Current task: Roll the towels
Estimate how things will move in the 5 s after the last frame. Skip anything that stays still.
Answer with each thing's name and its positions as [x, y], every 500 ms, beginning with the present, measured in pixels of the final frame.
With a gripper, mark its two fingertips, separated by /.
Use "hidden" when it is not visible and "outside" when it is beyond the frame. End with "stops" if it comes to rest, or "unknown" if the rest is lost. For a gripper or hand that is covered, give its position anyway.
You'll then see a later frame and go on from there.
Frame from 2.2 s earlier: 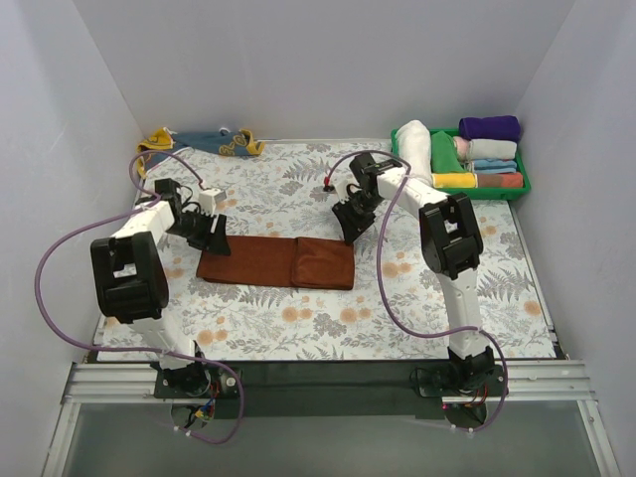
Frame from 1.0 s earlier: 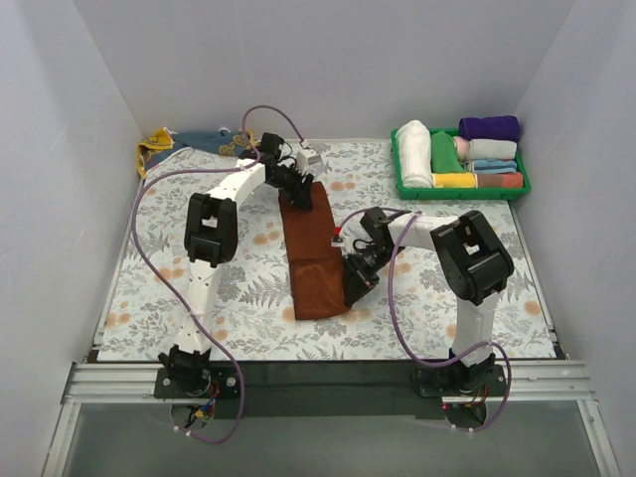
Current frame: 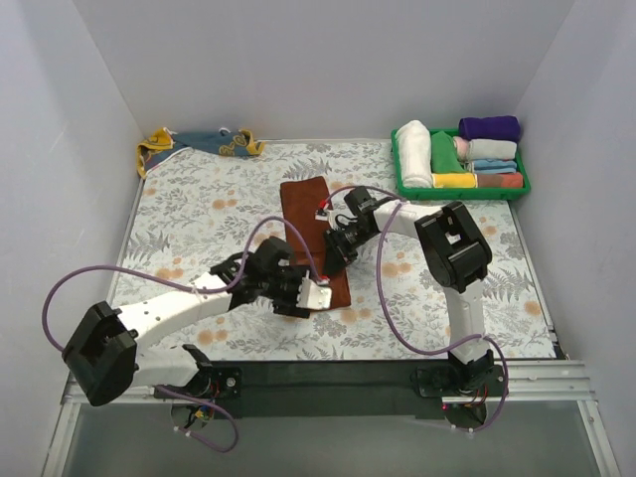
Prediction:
brown towel: [314, 244] [314, 244] [315, 261] [317, 266] [317, 261] [317, 256] stops
robot's left gripper: [308, 281]/[304, 305] [320, 301]/[316, 314] [318, 321]/[316, 325] [322, 319]/[321, 322] [315, 293]/[315, 296] [315, 281]/[315, 284] [311, 274]/[311, 281] [303, 255]/[302, 282] [319, 285]/[314, 308] [316, 299]/[315, 304] [318, 302]/[317, 306]
robot's right gripper: [322, 275]/[325, 275] [322, 277]/[324, 277] [324, 293]/[327, 292] [329, 270]/[333, 267] [344, 258]/[348, 255] [337, 274]/[340, 273] [332, 289]/[335, 288] [333, 289]/[336, 289] [333, 289]/[336, 289] [332, 289]/[335, 289] [351, 257]/[362, 252]

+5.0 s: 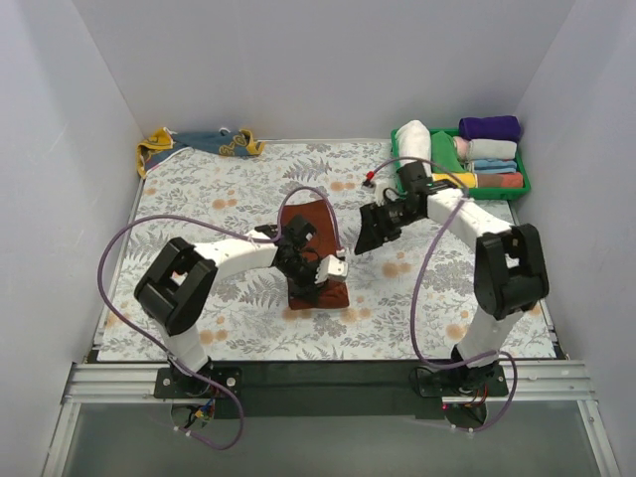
brown towel: [314, 255] [313, 255] [313, 255] [313, 262] [310, 272] [308, 273] [308, 273] [308, 273] [310, 274] [313, 276] [309, 282]
robot's left gripper: [317, 302]/[317, 305] [317, 301]/[316, 302] [317, 301]/[317, 302] [311, 299]/[311, 302] [270, 263]/[273, 271] [288, 293]/[285, 316] [300, 303]/[294, 323] [302, 309]/[301, 315] [310, 316]/[308, 323] [312, 312]/[310, 317] [305, 318]/[304, 319]
robot's right gripper: [355, 252]/[367, 246] [359, 272]/[367, 244] [327, 308]/[326, 282] [320, 302]/[320, 299] [320, 320]/[320, 318] [312, 319]/[312, 318] [311, 316]/[311, 316] [312, 314]/[313, 314] [331, 253]/[338, 250] [363, 252]/[369, 240] [336, 304]/[336, 278]

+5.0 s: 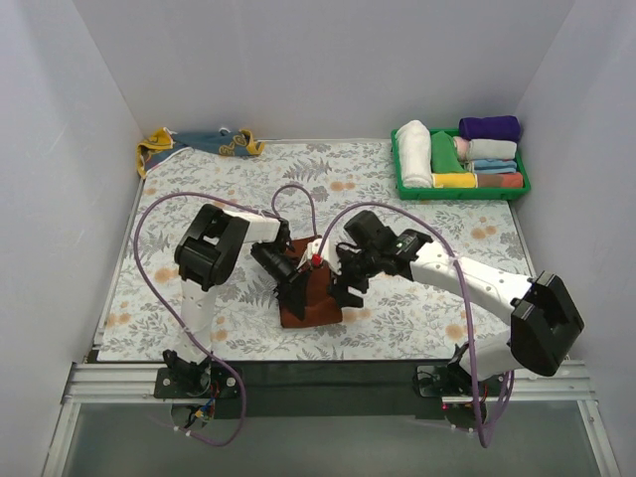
robot's left gripper: [305, 318]/[304, 319] [301, 318]/[301, 319] [291, 301]/[290, 306] [252, 246]/[254, 259] [289, 279]/[283, 304] [298, 300]/[293, 322] [299, 306]/[297, 315] [299, 308]/[298, 316] [298, 307]/[297, 313] [299, 306]/[298, 309] [299, 306]/[298, 308]
robot's right gripper: [335, 304]/[336, 278] [316, 333]/[311, 310] [304, 317]/[303, 314] [302, 310]/[302, 308] [303, 308]/[303, 307] [306, 308]/[306, 308] [310, 302]/[312, 300] [320, 287]/[325, 286] [333, 270]/[341, 265] [350, 252]/[356, 240] [318, 314]/[317, 292]

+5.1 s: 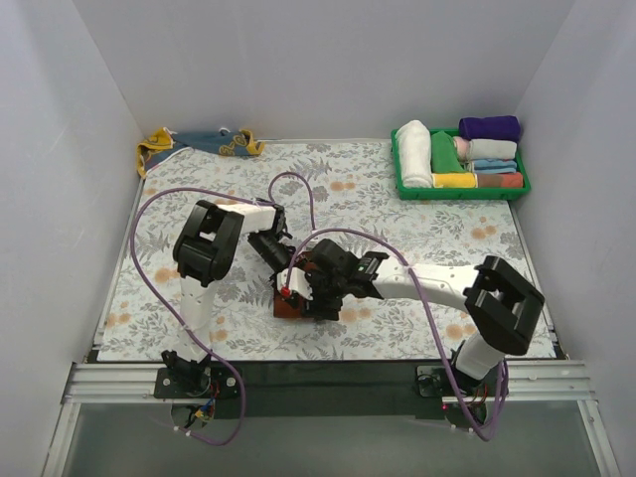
brown towel: [303, 284] [301, 283] [298, 287] [298, 294] stops
robot's left gripper: [299, 306]/[298, 308] [297, 299]/[296, 302] [263, 250]/[265, 257] [283, 274]/[281, 304] [300, 301]/[293, 331] [301, 305]/[299, 312] [303, 300]/[301, 307] [304, 296]/[302, 300] [305, 297]/[304, 299] [306, 298]/[304, 302] [281, 263]/[281, 272]
robot's right gripper: [316, 317]/[314, 297] [310, 305]/[310, 302] [307, 306]/[307, 303] [308, 312]/[308, 311] [309, 311]/[310, 311] [310, 309]/[311, 310] [335, 263]/[341, 260] [357, 248]/[364, 236] [320, 294]/[323, 265] [321, 301]/[321, 295] [319, 302]/[318, 295]

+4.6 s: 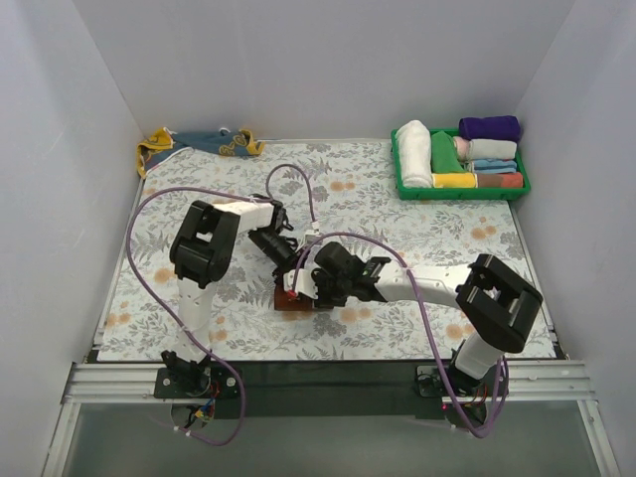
brown towel: [303, 294] [302, 291] [302, 296] [304, 298] [306, 300] [308, 305] [305, 313] [302, 316] [306, 310] [342, 257] [417, 132]
robot's left gripper: [303, 294]/[301, 300] [267, 249]/[269, 261] [289, 283]/[284, 313] [302, 299]/[298, 315] [304, 298]/[302, 309] [306, 303]/[304, 309] [302, 309]/[301, 313] [300, 309]/[299, 312] [298, 305]/[296, 309] [260, 204]/[267, 229] [260, 194]/[275, 220]
robot's right gripper: [320, 303]/[320, 296] [318, 301]/[318, 295] [317, 305]/[317, 302] [320, 313]/[320, 311] [338, 280]/[343, 267] [342, 278]/[348, 250] [318, 316]/[320, 282] [321, 326]/[321, 297] [320, 314]/[320, 305] [351, 278]/[355, 270] [434, 143]/[442, 140]

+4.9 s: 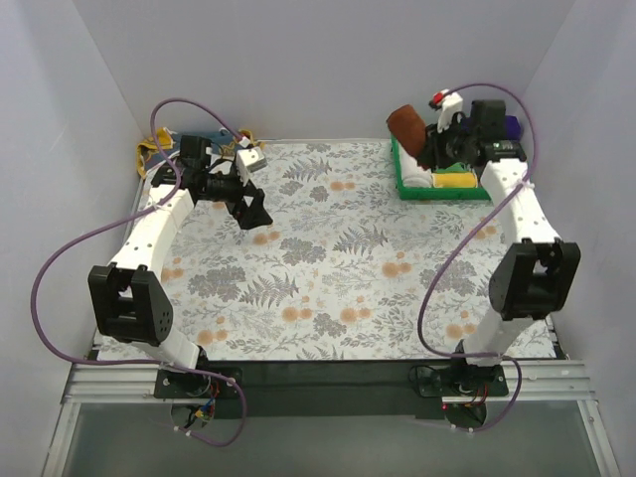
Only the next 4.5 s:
brown towel: [412, 133] [434, 127] [440, 127] [438, 129] stops
robot's left gripper: [260, 194]/[274, 221] [261, 202]/[277, 225] [260, 209]/[277, 230] [259, 213]/[276, 233] [259, 213]/[276, 233] [256, 212]/[275, 232] [234, 183]/[260, 202] [224, 158]/[250, 170] [237, 156]/[261, 165] [237, 146]/[262, 154]
robot's right gripper: [418, 158]/[426, 154] [448, 137]/[456, 136] [439, 146]/[447, 147] [437, 145]/[445, 146] [429, 148]/[448, 149] [427, 144]/[458, 146] [438, 133]/[474, 127] [433, 172]/[467, 162] [430, 185]/[463, 177] [428, 191]/[460, 183]

